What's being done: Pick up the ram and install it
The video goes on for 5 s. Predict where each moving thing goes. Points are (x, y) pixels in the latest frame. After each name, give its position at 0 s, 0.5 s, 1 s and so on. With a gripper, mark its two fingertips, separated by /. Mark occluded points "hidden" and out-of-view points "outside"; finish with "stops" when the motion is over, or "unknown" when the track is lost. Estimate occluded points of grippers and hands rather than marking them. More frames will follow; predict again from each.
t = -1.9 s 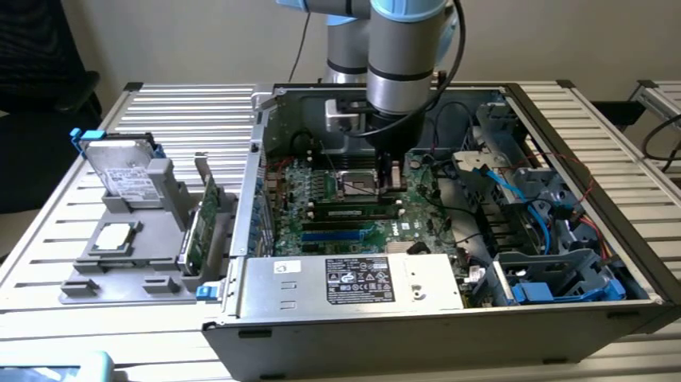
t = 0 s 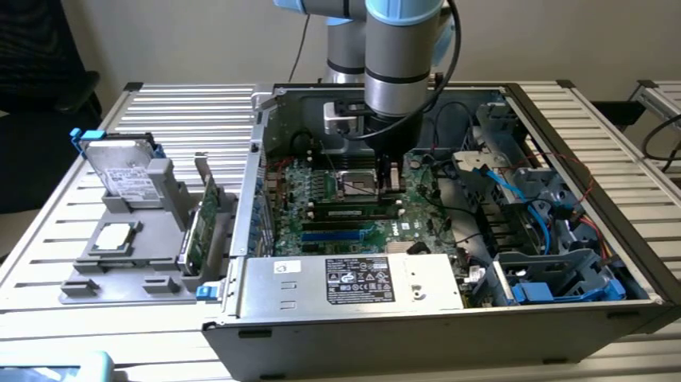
gripper: (384, 206)/(384, 206) (384, 206)/(384, 206) (384, 206)/(384, 207) (383, 205)/(383, 205) (378, 202)/(379, 202) (373, 202)/(373, 202) (365, 202)/(365, 203) (356, 203)/(356, 203) (354, 203)/(354, 203) (349, 203)/(349, 203) (344, 203)/(344, 203)

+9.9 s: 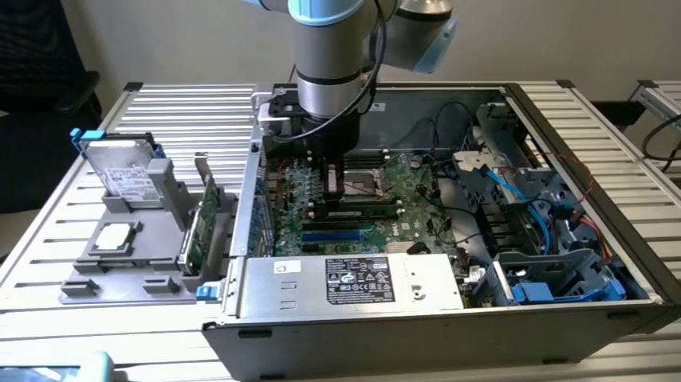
gripper: (331, 207)/(331, 208) (331, 208)/(331, 208) (333, 207)/(333, 207) (340, 204)/(340, 204) (348, 201)/(348, 201) (355, 198)/(355, 199) stops

